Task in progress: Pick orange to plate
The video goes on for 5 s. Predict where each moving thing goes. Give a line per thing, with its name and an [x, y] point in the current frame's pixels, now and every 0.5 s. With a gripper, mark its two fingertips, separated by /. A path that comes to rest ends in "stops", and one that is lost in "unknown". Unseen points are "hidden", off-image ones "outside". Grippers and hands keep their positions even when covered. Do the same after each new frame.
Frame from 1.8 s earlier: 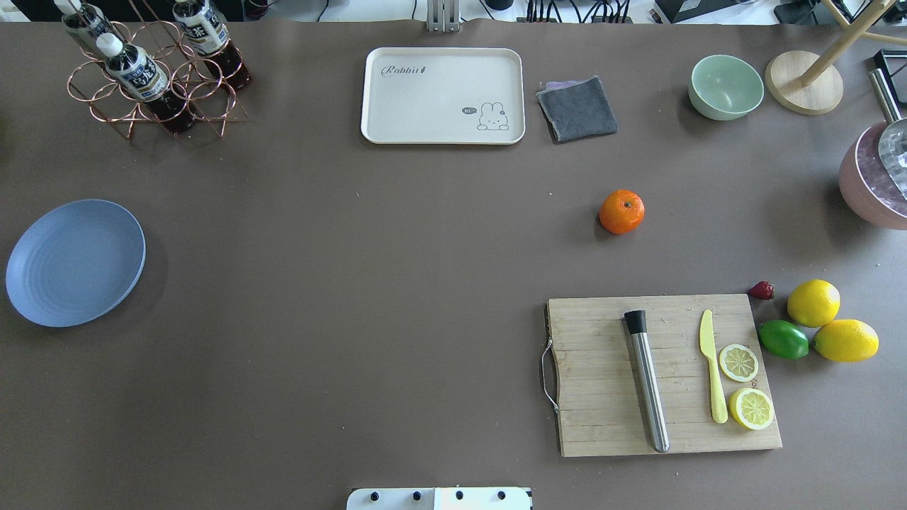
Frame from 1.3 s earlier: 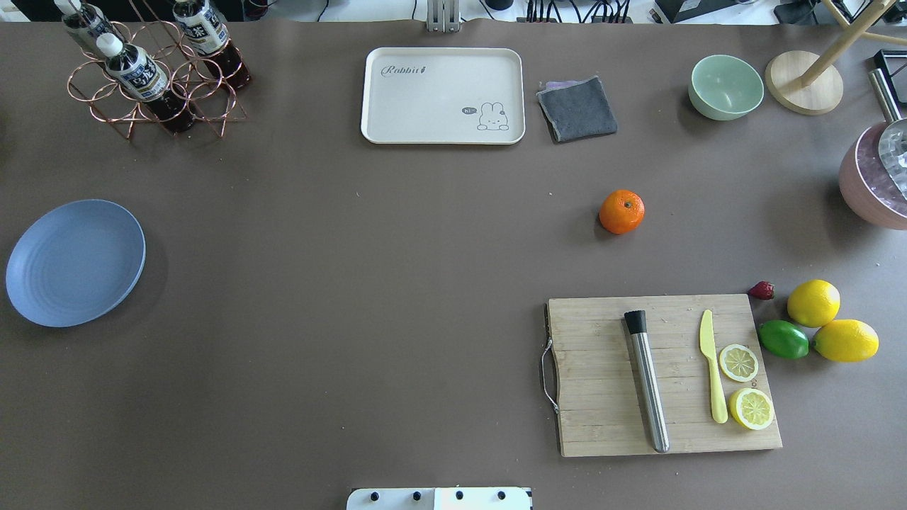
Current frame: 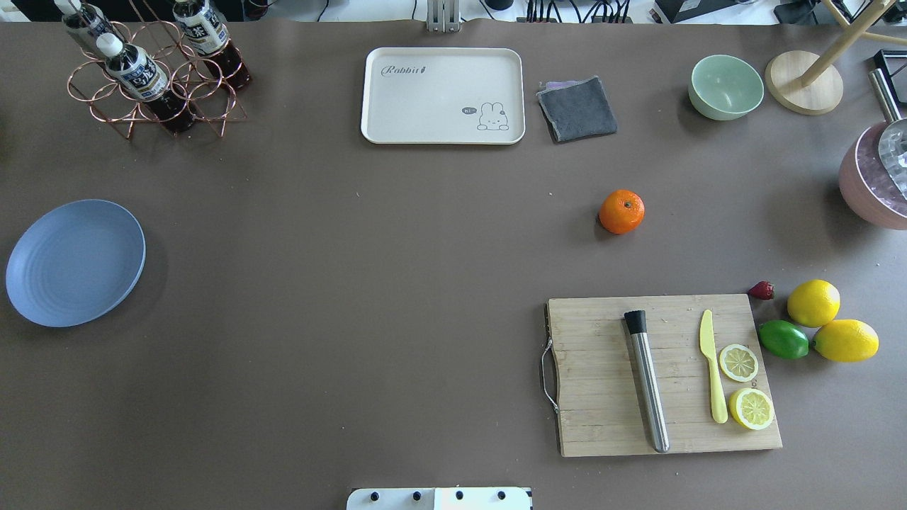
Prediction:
robot's right gripper: outside outside outside outside outside outside outside outside outside [899, 136]/outside [838, 132]/[891, 142]

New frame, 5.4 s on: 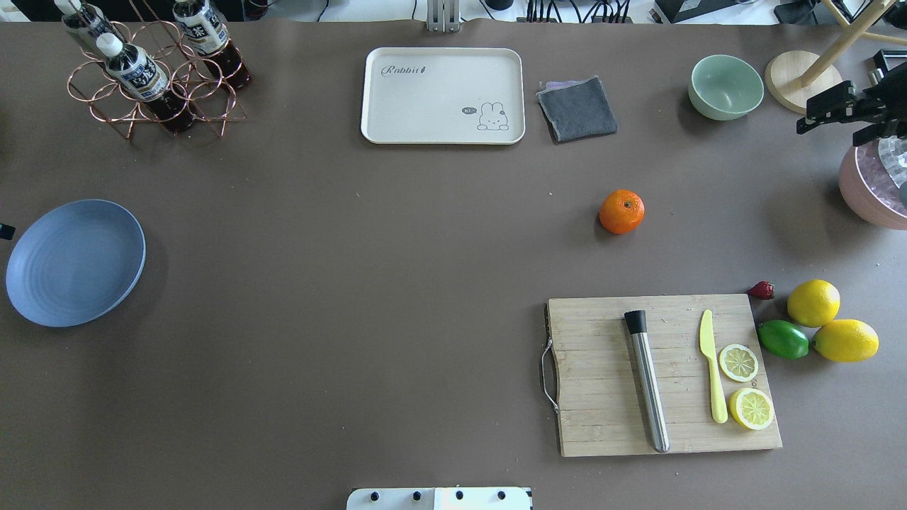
blue plate: [75, 262] [75, 262] [75, 262] [75, 266] [77, 272] [88, 263] [108, 230] [218, 238] [328, 247] [438, 255] [446, 260]
robot's left gripper: outside/[11, 235] outside/[30, 253] [5, 256]/[43, 267] [10, 264]/[42, 273] [26, 272]/[33, 273] [34, 255]/[37, 255] [45, 220]/[47, 220] [137, 211]/[140, 210] [274, 229]/[276, 228] [372, 262]/[374, 261] [389, 270]/[393, 269]
robot's right gripper: [802, 128]/[855, 139] [783, 126]/[835, 136] [779, 125]/[832, 135] [780, 124]/[833, 134] [779, 124]/[832, 133] [779, 123]/[832, 133] [773, 119]/[826, 129] [717, 125]/[770, 136] [667, 139]/[719, 151] [639, 157]/[690, 168] [629, 168]/[681, 178]

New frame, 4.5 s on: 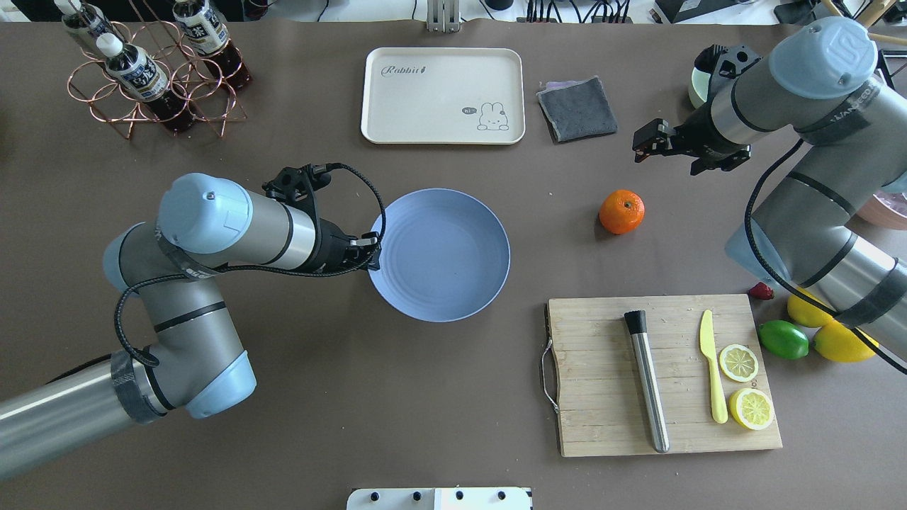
orange: [621, 211] [621, 211] [621, 211] [621, 211] [621, 211] [620, 209] [611, 199] [584, 186] [524, 221] [472, 256] [451, 266]
robot's left gripper: [372, 262]/[375, 261] [389, 270]/[393, 269] [369, 258]/[404, 246] [346, 230]/[391, 212] [340, 226]/[386, 207] [337, 227]/[383, 209] [337, 226]/[383, 208] [287, 196]/[332, 180] [201, 179]/[246, 166] [144, 187]/[188, 177] [129, 187]/[173, 179]
robot's right gripper: [639, 157]/[690, 168] [629, 168]/[681, 178] [624, 178]/[675, 186] [614, 193]/[665, 199] [605, 206]/[655, 210] [599, 209]/[648, 212] [595, 192]/[634, 197] [567, 178]/[607, 185] [500, 213]/[541, 217] [455, 255]/[496, 256] [431, 265]/[472, 267]

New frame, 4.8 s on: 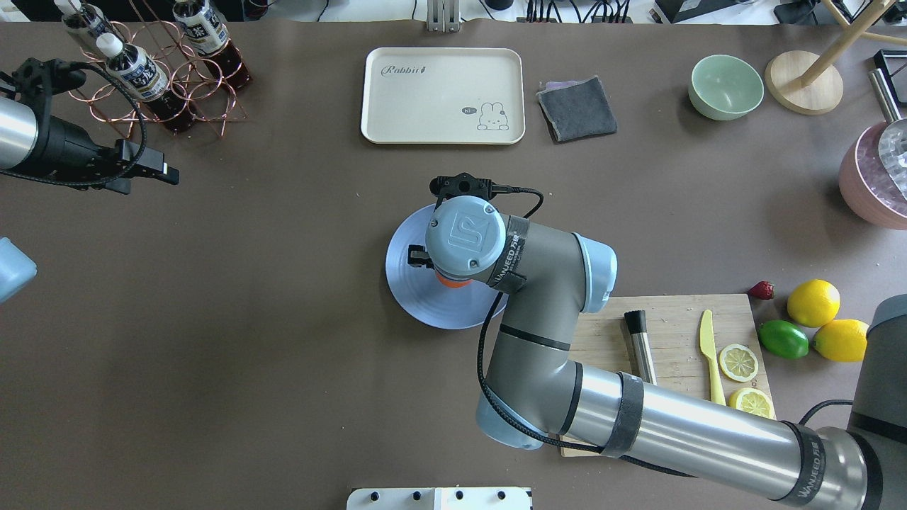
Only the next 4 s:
robot's left gripper: [132, 187]/[177, 179] [127, 188]/[172, 180] [127, 187]/[171, 180] [80, 178]/[124, 177] outside outside outside outside outside
robot's right gripper: [436, 262]/[477, 264] [427, 265]/[475, 267] [420, 239]/[476, 243] [478, 196]/[540, 202] [627, 161]/[691, 161] [839, 155]/[903, 146] outside outside outside

